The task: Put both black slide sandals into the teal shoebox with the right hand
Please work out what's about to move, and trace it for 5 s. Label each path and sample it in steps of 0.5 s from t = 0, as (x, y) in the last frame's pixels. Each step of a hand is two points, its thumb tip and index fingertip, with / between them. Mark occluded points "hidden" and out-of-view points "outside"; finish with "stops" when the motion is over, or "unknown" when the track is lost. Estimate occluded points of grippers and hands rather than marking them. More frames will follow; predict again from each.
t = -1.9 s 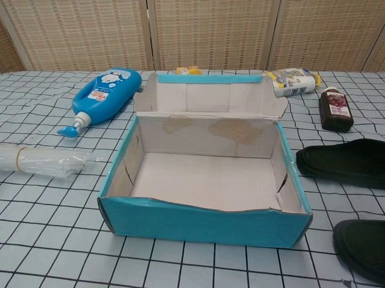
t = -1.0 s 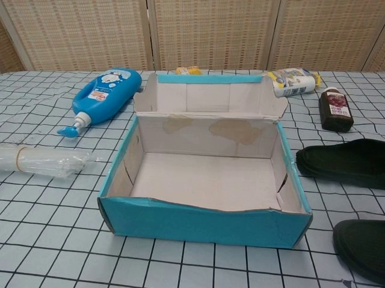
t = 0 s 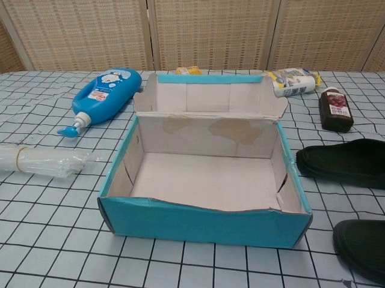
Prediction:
black slide sandal: (369, 250) (370, 230) (375, 174) (352, 120) (257, 137) (196, 156) (195, 177) (200, 193) stops
right robot hand: outside outside outside outside outside (234, 174)/(206, 116) (229, 195)/(201, 142) (235, 211)/(204, 166) (236, 201)/(206, 133) (282, 141)/(248, 70) (383, 174)/(343, 112)

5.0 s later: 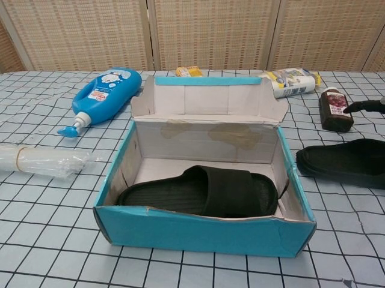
black slide sandal: (199, 195) (199, 195) (199, 195) (199, 195) (199, 195) (199, 195) (199, 195) (199, 195) (207, 194) (216, 192) (221, 191)
black slide sandal: (353, 163) (353, 163) (355, 157) (360, 119) (330, 85) (257, 80) (182, 104) (185, 145) (198, 157) (208, 159) (213, 154)
teal shoebox: (205, 176) (205, 176) (205, 176) (205, 176) (205, 176) (205, 176) (205, 176) (206, 175) (213, 173) (222, 172) (224, 169)
right robot hand: (383, 174)/(343, 112) (383, 179)/(348, 126) (384, 175)/(358, 133) outside (318, 116)/(309, 43) (272, 118)/(260, 47) (206, 137)/(185, 74) (208, 171)/(185, 116) (218, 182)/(196, 131) (228, 184)/(204, 133) (237, 177)/(211, 121)

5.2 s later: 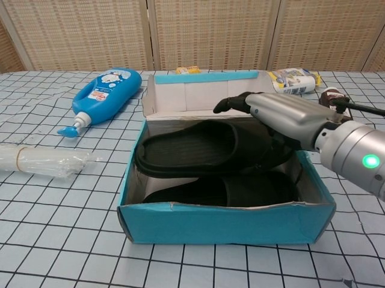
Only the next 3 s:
black slide sandal: (221, 190) (221, 190) (221, 190) (225, 191) (233, 191) (239, 190) (239, 190)
black slide sandal: (214, 149) (214, 149) (214, 150) (218, 157) (228, 164) (233, 157) (233, 157)
teal shoebox: (223, 168) (223, 168) (223, 168) (228, 168) (237, 168) (242, 167) (242, 167)
right robot hand: (241, 172)/(214, 112) (225, 175)/(199, 119) (198, 154)/(187, 137) (177, 162)/(173, 165) (186, 176)/(182, 178) (196, 148)/(191, 153) outside

